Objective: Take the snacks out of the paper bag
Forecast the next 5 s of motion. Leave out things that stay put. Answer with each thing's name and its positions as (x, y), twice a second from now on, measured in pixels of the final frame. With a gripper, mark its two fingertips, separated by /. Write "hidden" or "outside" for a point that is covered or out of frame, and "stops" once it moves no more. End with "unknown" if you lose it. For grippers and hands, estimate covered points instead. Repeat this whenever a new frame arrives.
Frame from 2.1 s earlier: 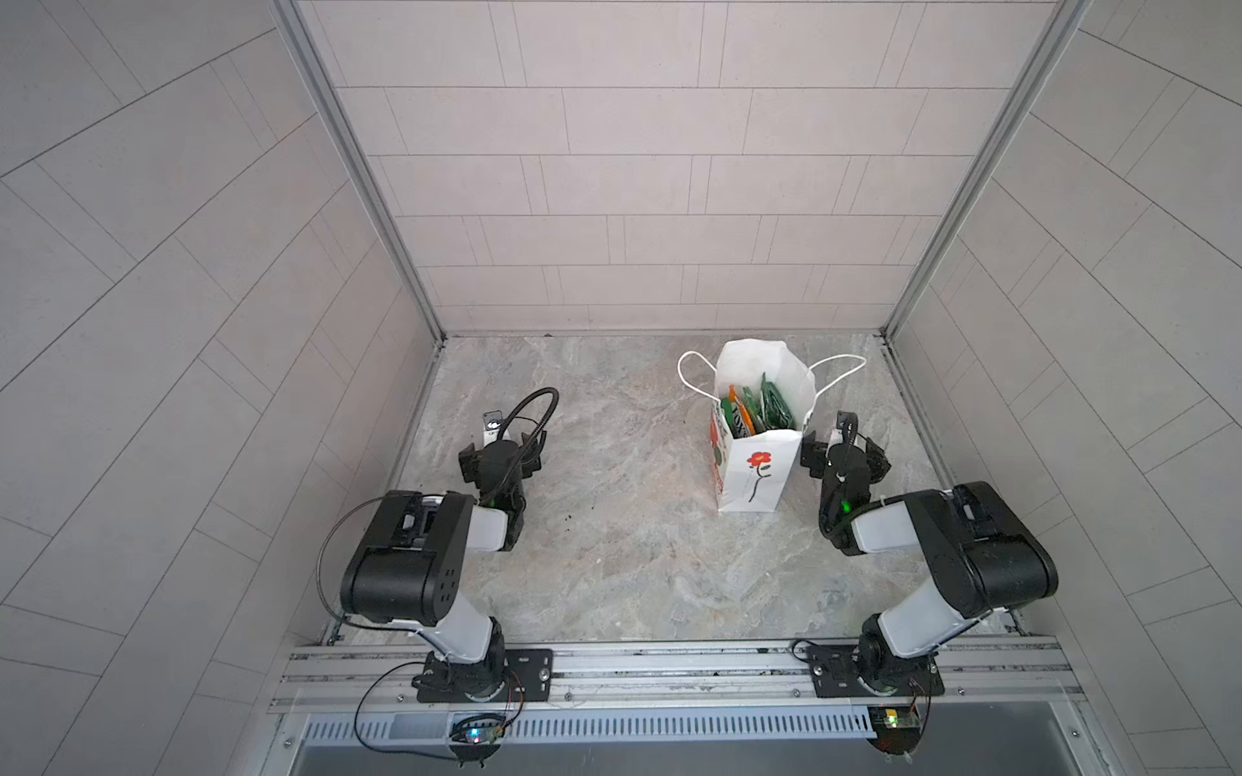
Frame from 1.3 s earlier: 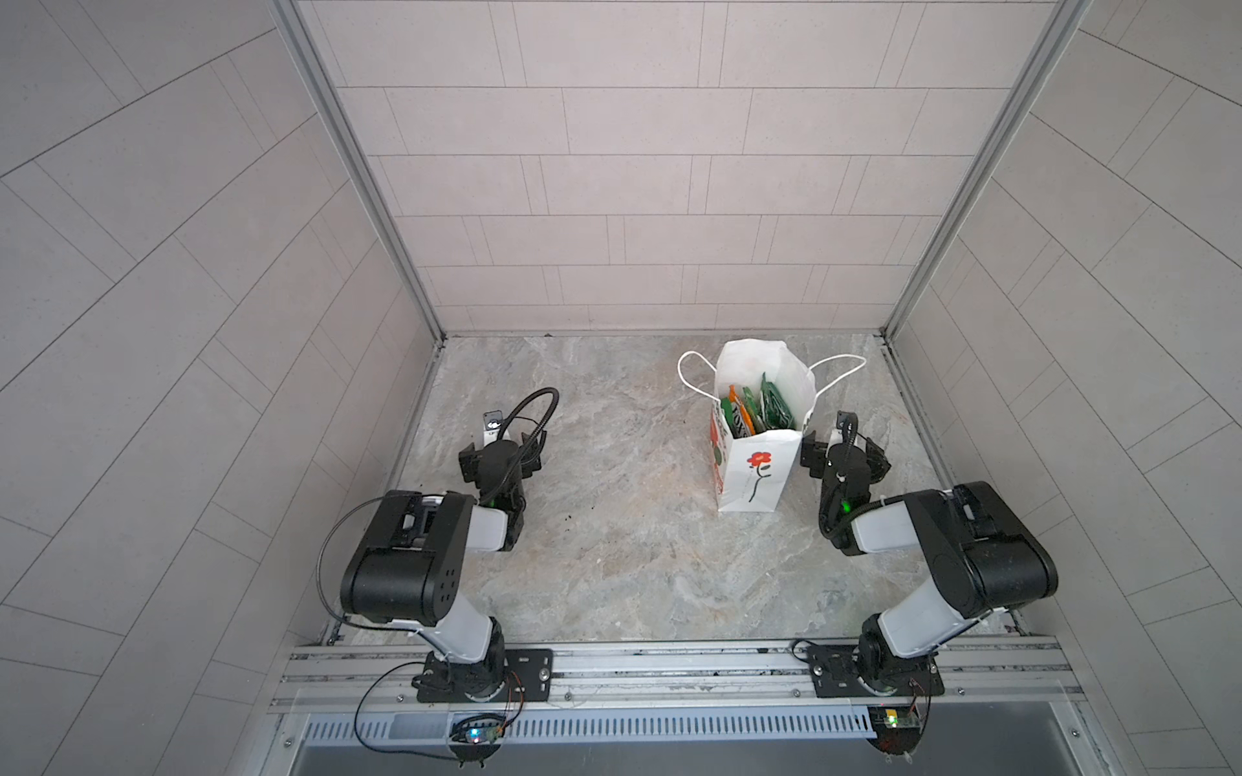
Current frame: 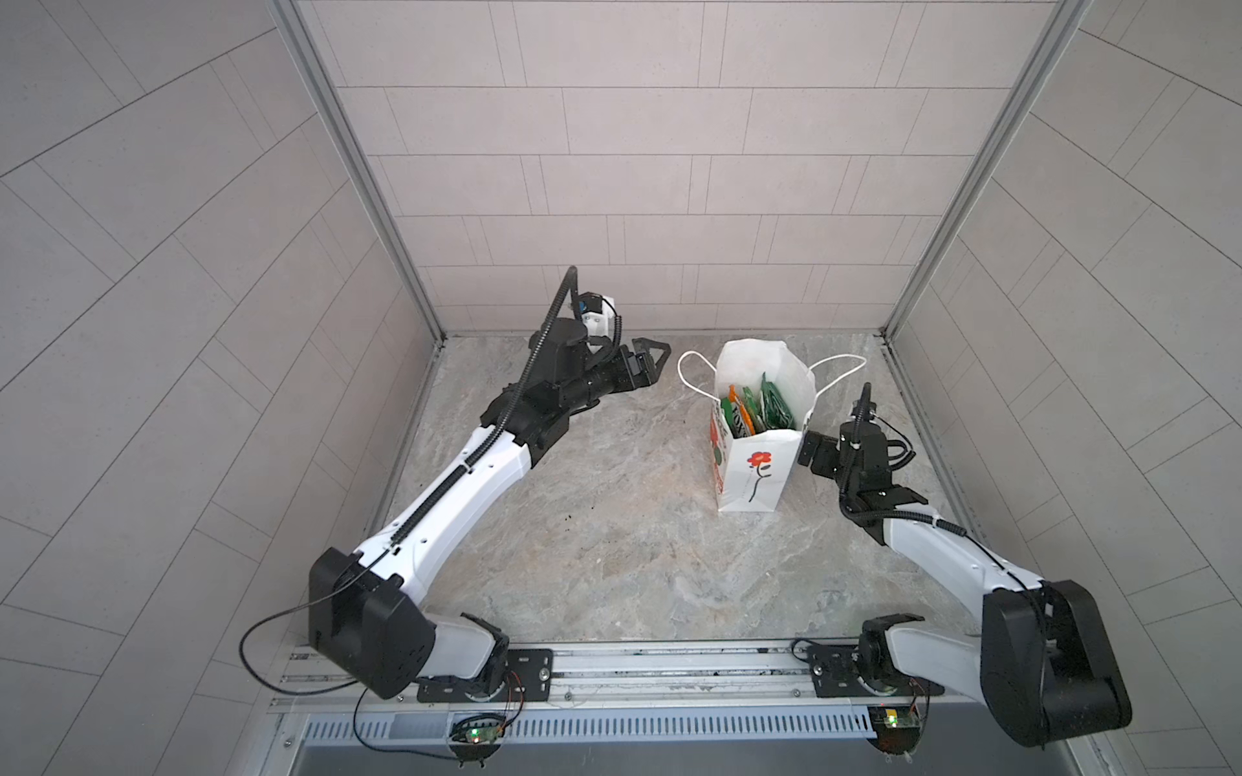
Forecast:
white paper bag with red flower: (757, 427) (757, 427) (750, 427) (708, 426) (622, 415) (613, 418) (622, 425) (642, 445) (653, 464) stops
green and yellow Fox's packet: (734, 419) (734, 419) (725, 419) (682, 422) (605, 404) (597, 408) (605, 422) (619, 436) hidden hidden hidden
orange Fox's packet: (743, 415) (743, 415) (737, 415) (692, 416) (619, 404) (613, 410) (622, 420) (645, 442) (658, 458) stops
yellow packet with green edge: (755, 411) (755, 411) (748, 411) (703, 413) (634, 404) (628, 408) (638, 420) (659, 444) (671, 464) stops
dark green snack packet: (776, 407) (776, 407) (770, 408) (725, 409) (653, 406) (644, 410) (651, 424) (667, 447) (677, 466) stops
left gripper: (666, 347)/(671, 351) (687, 355)/(691, 361) (686, 347)/(690, 353) (664, 338)/(666, 344) (615, 325)/(617, 331) (617, 344)/(619, 349) (642, 372)/(644, 378) (669, 393)/(671, 399) (681, 400)/(683, 406) stops
right gripper: (803, 435)/(811, 435) (794, 446)/(800, 442) (783, 449)/(791, 443) (738, 454)/(746, 449) (634, 462)/(646, 454) (625, 465)/(636, 457) (690, 472)/(702, 467) (737, 473)/(746, 468) (717, 477)/(725, 473) (681, 500)/(690, 494) (661, 494)/(673, 484)

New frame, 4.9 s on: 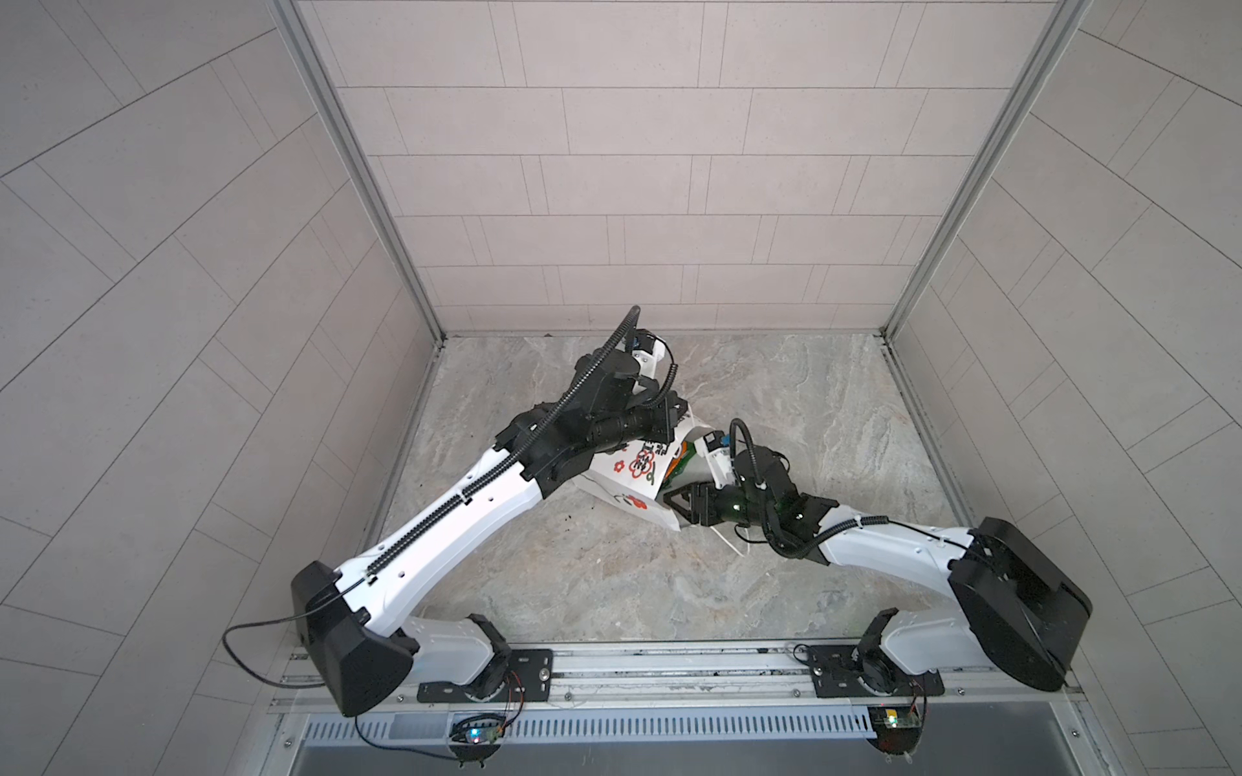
green and yellow Fox's packet: hidden hidden hidden hidden hidden hidden (651, 457) (676, 458) (715, 462) (768, 447) (792, 429)
left gripper: (687, 402)/(689, 407) (685, 404)/(687, 409) (683, 405)/(685, 411) (685, 409)/(687, 415) (683, 410)/(685, 416) (672, 410)/(674, 416) (646, 405)/(648, 411) stops
right gripper: (662, 497)/(673, 489) (656, 485)/(670, 466) (656, 481)/(671, 456) (648, 473)/(668, 446) (644, 472)/(658, 451) (643, 466)/(650, 455) (652, 456)/(655, 452) (681, 459)/(685, 453) (720, 465)/(723, 459) (769, 449)/(773, 444) (792, 427)/(796, 421)

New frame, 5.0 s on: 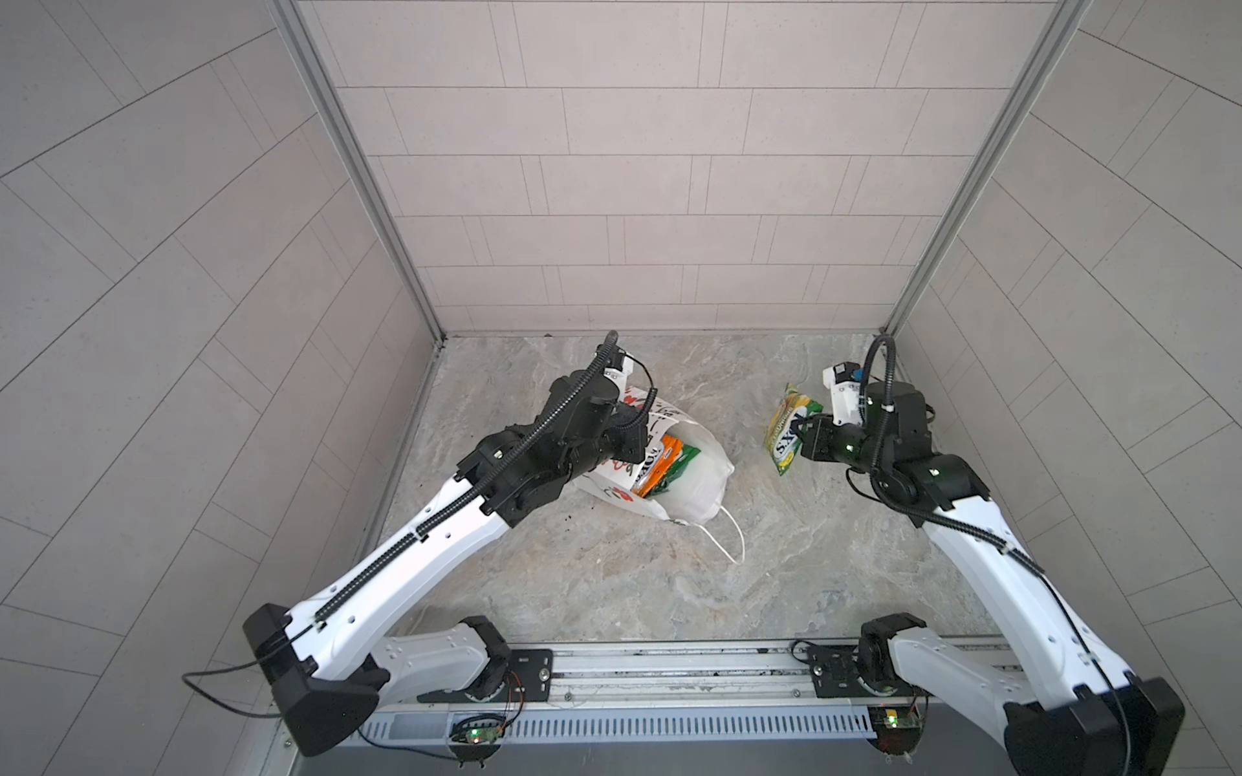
green and yellow Fox's packet: (792, 429) (755, 405) (745, 384) (754, 392) (761, 398) stops
left gripper: (646, 409)/(648, 415) (646, 411)/(648, 417) (646, 411)/(648, 417) (651, 415)/(652, 420) (655, 417)/(657, 422) (661, 414)/(663, 420) (670, 410)/(671, 416) (676, 406)/(678, 412) stops
right gripper: (792, 427)/(796, 421) (757, 398)/(761, 392) (759, 380)/(763, 376) (770, 392)/(777, 384) (776, 408)/(785, 397) (762, 438)/(770, 429) (721, 487)/(732, 476) (681, 520)/(697, 504) (662, 508)/(681, 495) (654, 489)/(674, 477) (651, 479)/(670, 464)

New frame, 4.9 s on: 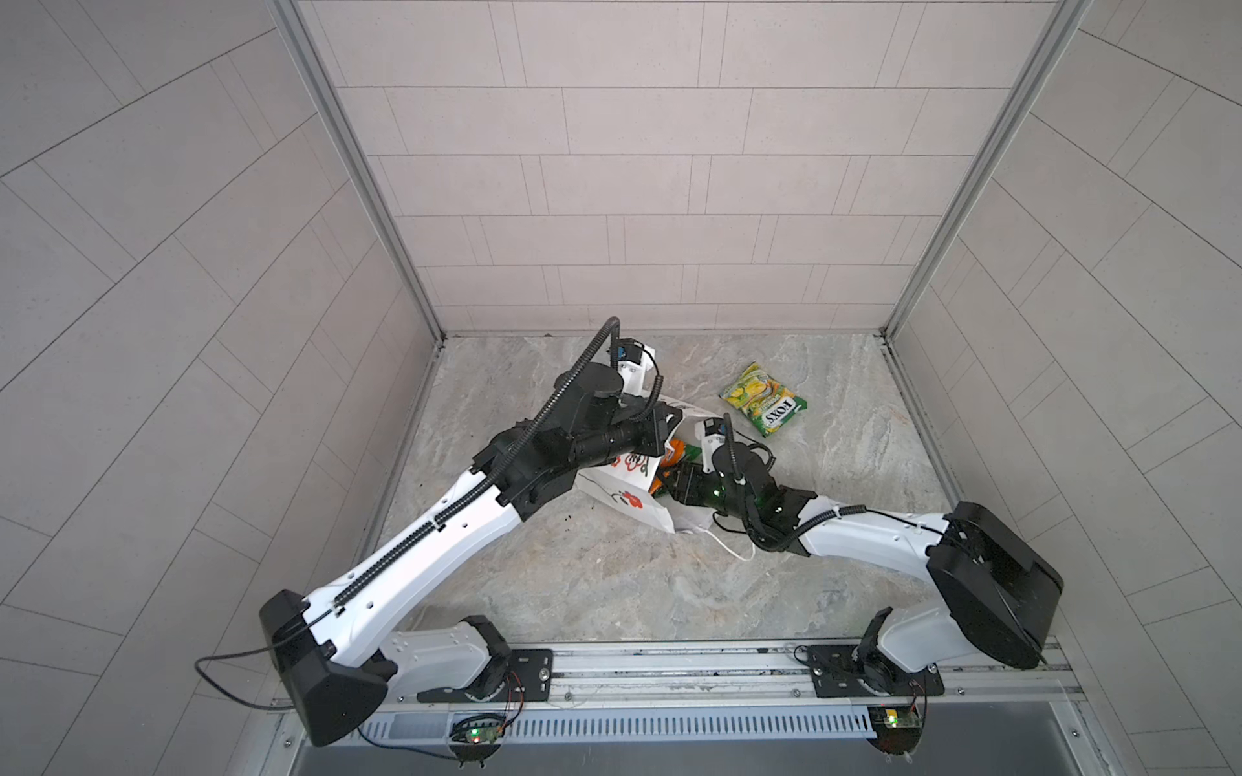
orange Fox's packet: (650, 466) (650, 464) (650, 464) (652, 464) (650, 464) (652, 467) (664, 469) (691, 473) (736, 468) (789, 451) (844, 431)
left gripper: (681, 409)/(683, 415) (682, 409)/(684, 415) (685, 411)/(687, 417) (685, 411)/(687, 417) (685, 411)/(687, 417) (673, 408)/(675, 414) (661, 405)/(663, 411) stops
right gripper: (652, 479)/(671, 466) (650, 479)/(668, 459) (647, 479)/(666, 452) (648, 479)/(664, 454) (648, 470)/(656, 458) (654, 465)/(659, 458) (665, 464)/(669, 458) (690, 470)/(695, 464) (733, 468)/(739, 462) (783, 451)/(789, 446) (836, 430)/(842, 424)

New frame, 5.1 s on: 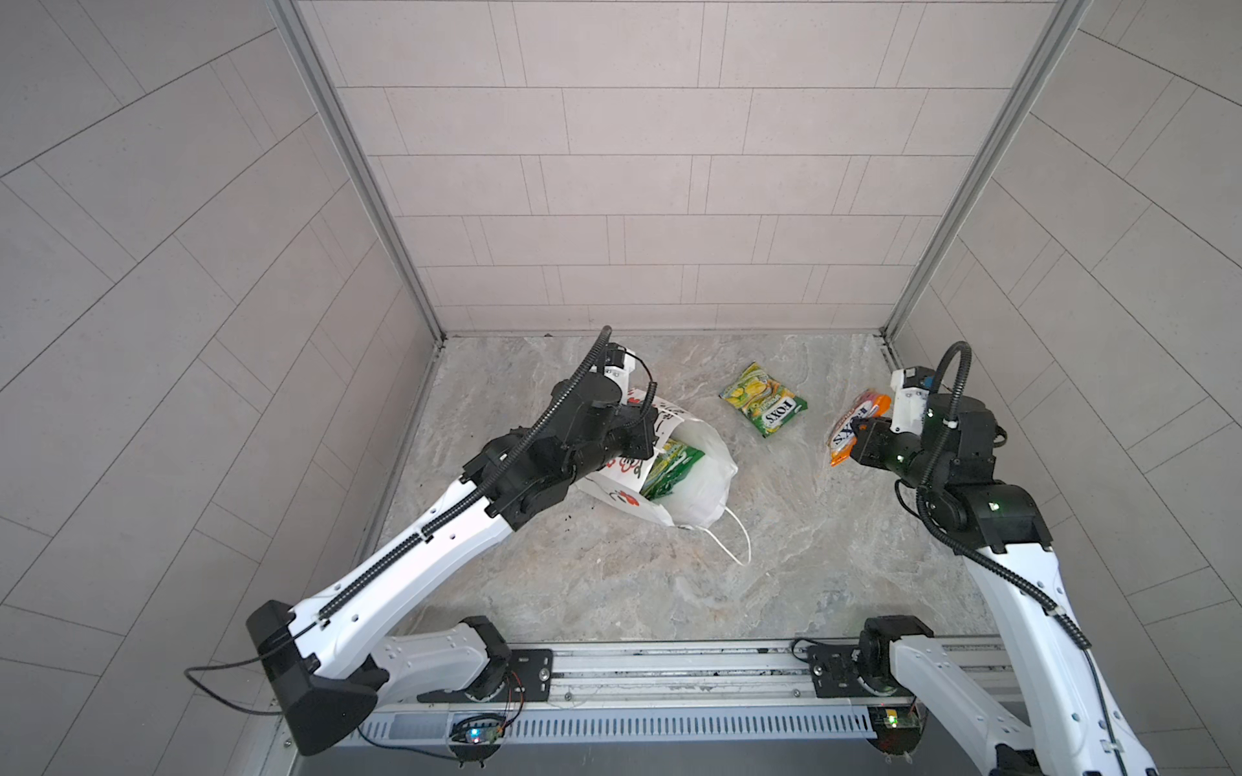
orange Fox's packet: (858, 427) (838, 417) (827, 423) (825, 429) (828, 436) (831, 443) stops
right gripper: (850, 425)/(856, 419) (834, 417)/(840, 411) (829, 417)/(835, 411) (831, 420)/(838, 411) (839, 424)/(848, 411) (847, 429)/(858, 411) (829, 427)/(841, 416) (777, 440)/(789, 432) (716, 482)/(729, 469) (684, 518)/(698, 499) (671, 515)/(687, 498)

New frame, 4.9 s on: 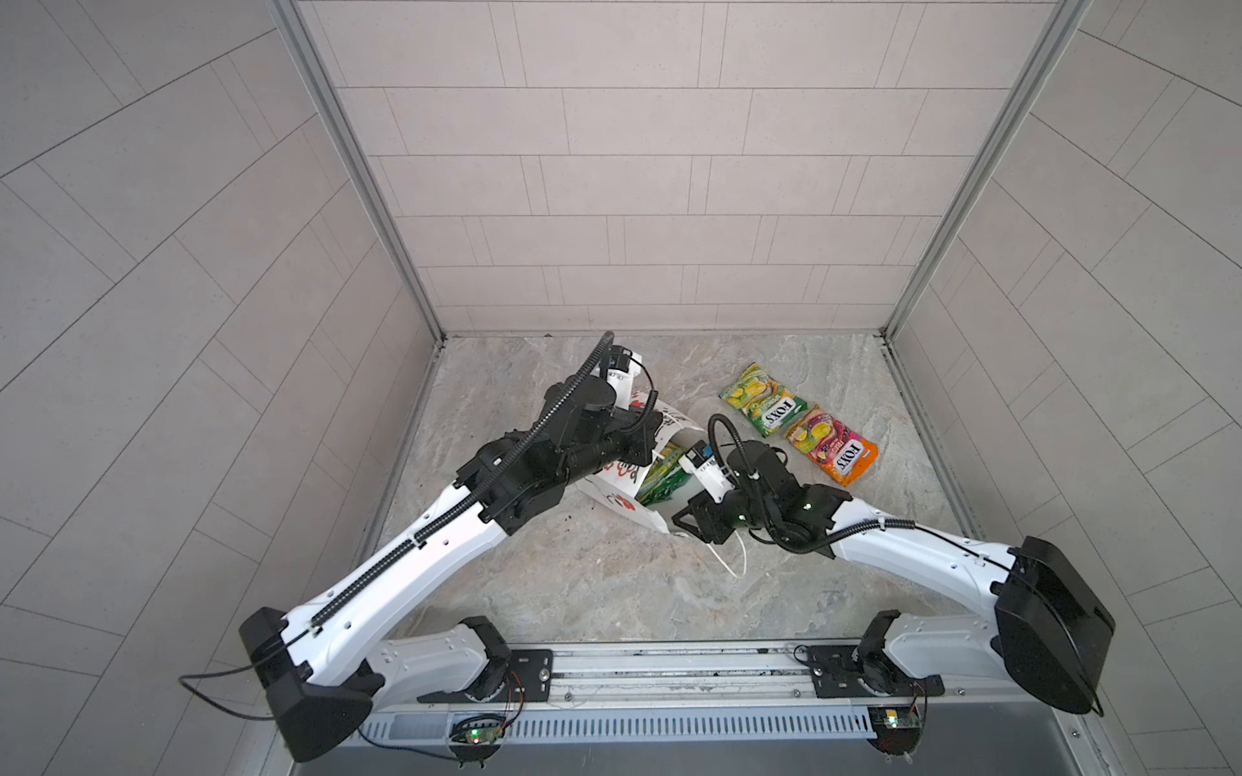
dark green snack packet: (671, 477) (669, 475) (667, 473) (664, 471) (661, 468) (660, 468) (657, 466) (653, 466) stops
right gripper: (673, 520)/(689, 502) (662, 496)/(680, 482) (654, 477)/(674, 465) (651, 471)/(671, 457) (649, 468)/(668, 453) (648, 466)/(668, 450) (644, 466)/(663, 447) (638, 463)/(653, 447) (639, 458)/(647, 449) (653, 455)/(658, 450) (674, 457)/(678, 452)

